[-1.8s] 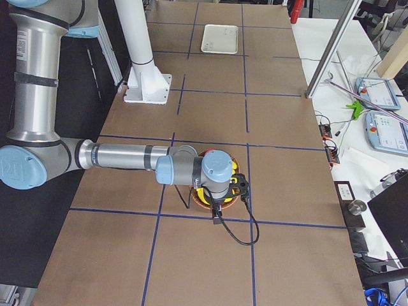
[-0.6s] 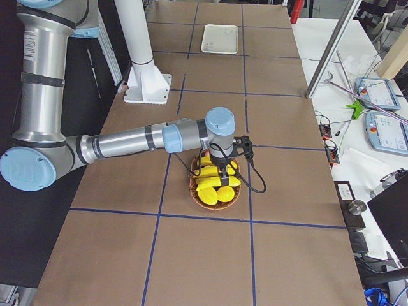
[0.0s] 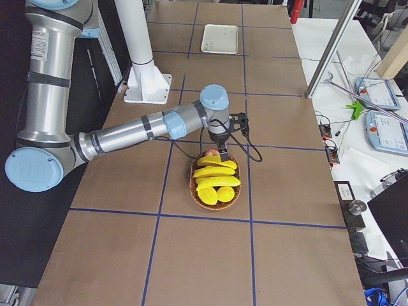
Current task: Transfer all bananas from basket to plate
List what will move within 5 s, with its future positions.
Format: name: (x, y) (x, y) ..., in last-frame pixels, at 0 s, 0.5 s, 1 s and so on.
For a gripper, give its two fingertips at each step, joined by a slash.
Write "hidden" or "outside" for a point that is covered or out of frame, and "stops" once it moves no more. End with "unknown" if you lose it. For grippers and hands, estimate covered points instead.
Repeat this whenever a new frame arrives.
yellow banana: (218, 162) (218, 162) (218, 162) (218, 162) (218, 162) (218, 162) (218, 162) (221, 151) (225, 129) (230, 108) (230, 88)
robot's left gripper: outside/(216, 1) outside/(216, 1) outside/(216, 2) outside/(216, 2) outside/(216, 2) outside/(216, 2) outside/(216, 2) outside/(216, 2) outside/(218, 0) outside (237, 1)/(234, 4)
robot's right gripper: (220, 140)/(224, 158) (217, 135)/(218, 151) (211, 145)/(210, 159) (208, 152)/(207, 164) (205, 155)/(205, 165) (205, 157)/(205, 167) (205, 160)/(205, 167) (206, 153)/(206, 159) (208, 137)/(208, 143) (218, 111)/(219, 117) (219, 87)/(220, 93)

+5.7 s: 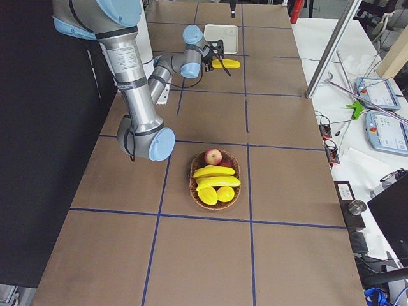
yellow banana: (225, 63) (221, 54) (222, 49) (222, 47) (222, 45) (222, 45) (222, 45) (222, 45) (223, 46) (223, 43) (224, 37)
robot's left gripper: (233, 18)/(232, 19) (233, 25)/(234, 23) (229, 32)/(229, 28) (225, 39)/(227, 35) (222, 48)/(224, 44) (220, 51)/(222, 48) (221, 51)/(222, 50) (221, 51)/(222, 50) (222, 51)/(223, 50) (226, 50)/(227, 49) (226, 40)/(228, 41)
robot's right gripper: (212, 63)/(213, 70) (207, 53)/(208, 59) (208, 47)/(209, 54) (209, 45)/(210, 51) (209, 44)/(209, 50) (208, 44)/(209, 50) (208, 44)/(209, 50) (208, 40)/(209, 54) (208, 41)/(208, 57) (208, 52)/(208, 68) (215, 68)/(214, 82)

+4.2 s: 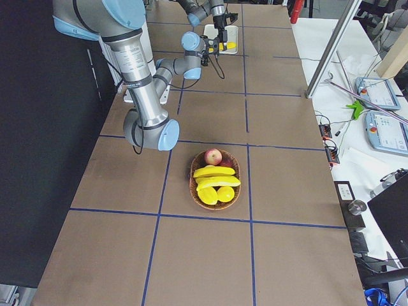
yellow banana: (223, 46) (224, 40) (224, 35) (225, 30) stops
robot's left gripper: (223, 52)/(225, 51) (227, 45)/(228, 45) (225, 37)/(228, 38) (228, 31)/(230, 32) (228, 29)/(230, 30) (227, 29)/(228, 31) (225, 22)/(228, 24) (229, 15)/(231, 16) stops
robot's right gripper: (208, 45)/(208, 61) (212, 59)/(211, 75) (215, 75)/(215, 90) (217, 95)/(219, 109) (218, 108)/(221, 123) (218, 110)/(221, 124) (219, 113)/(222, 127) (212, 132)/(217, 147) (202, 151)/(208, 167) (203, 158)/(207, 174) (204, 161)/(207, 175)

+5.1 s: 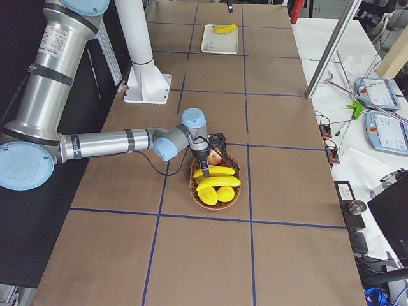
yellow banana: (214, 171) (214, 171) (214, 171) (214, 170) (216, 159) (220, 142) (224, 125) (228, 103) (231, 81) (232, 69) (231, 63)
robot's left gripper: (230, 14)/(231, 15) (229, 14)/(230, 15) (229, 14)/(230, 14) (229, 14)/(230, 15) (229, 14)/(230, 15) (229, 15)/(230, 15) (230, 14)/(231, 14) (233, 20)/(233, 19) (231, 32)/(232, 30) (234, 40)/(236, 36) (231, 50)/(234, 45)
robot's right gripper: (204, 161)/(207, 176) (202, 163)/(205, 177) (202, 164)/(205, 178) (202, 168)/(204, 178) (203, 169)/(205, 176) (204, 154)/(206, 161) (213, 125)/(214, 132) (218, 97)/(219, 103) (220, 80)/(221, 86) (220, 68)/(221, 74) (220, 60)/(220, 66)

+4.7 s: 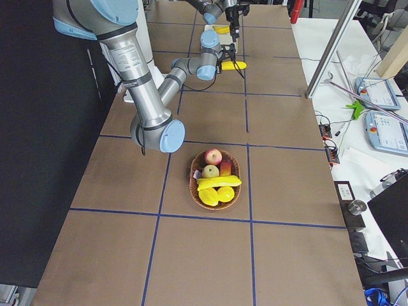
yellow banana: (232, 66) (231, 61) (230, 57) (230, 55) (229, 55) (229, 53) (228, 49) (228, 45) (227, 32) stops
robot's left gripper: (234, 42)/(237, 38) (229, 53)/(232, 48) (226, 58)/(229, 53) (226, 61)/(228, 57) (226, 62)/(227, 60) (226, 61)/(228, 60) (226, 61)/(228, 60) (227, 51)/(229, 51) (228, 37)/(231, 38) (227, 32)/(230, 33) (227, 34)/(229, 35)
robot's right gripper: (220, 65)/(221, 72) (220, 58)/(220, 64) (218, 54)/(218, 61) (217, 53)/(217, 59) (216, 53)/(216, 59) (216, 48)/(216, 62) (213, 47)/(214, 63) (219, 62)/(219, 78) (223, 89)/(224, 105) (222, 115)/(226, 131) (220, 126)/(224, 142)

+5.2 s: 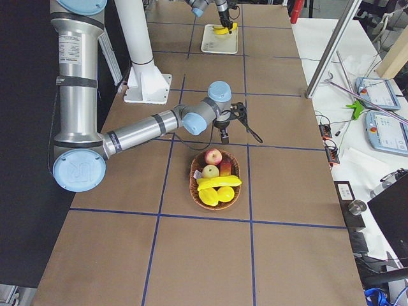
large yellow banana: (219, 182) (219, 182) (219, 182) (219, 182) (219, 182) (219, 182) (219, 182) (220, 179) (220, 173) (221, 164) (224, 146)
robot's left gripper: (227, 34)/(230, 35) (226, 27)/(231, 29) (229, 19)/(234, 20) (228, 22)/(231, 23) (227, 23)/(231, 24) (227, 23)/(231, 24) (227, 23)/(231, 24) (227, 23)/(231, 24) (227, 23)/(231, 24) (227, 24)/(230, 24) (229, 33)/(230, 32)
robot's right gripper: (220, 126)/(224, 142) (220, 127)/(224, 143) (215, 137)/(221, 154) (210, 157)/(218, 173) (209, 175)/(218, 191) (209, 176)/(216, 192) (207, 179)/(214, 193) (210, 180)/(215, 189) (211, 177)/(215, 183) (213, 166)/(216, 172) (218, 144)/(220, 150)

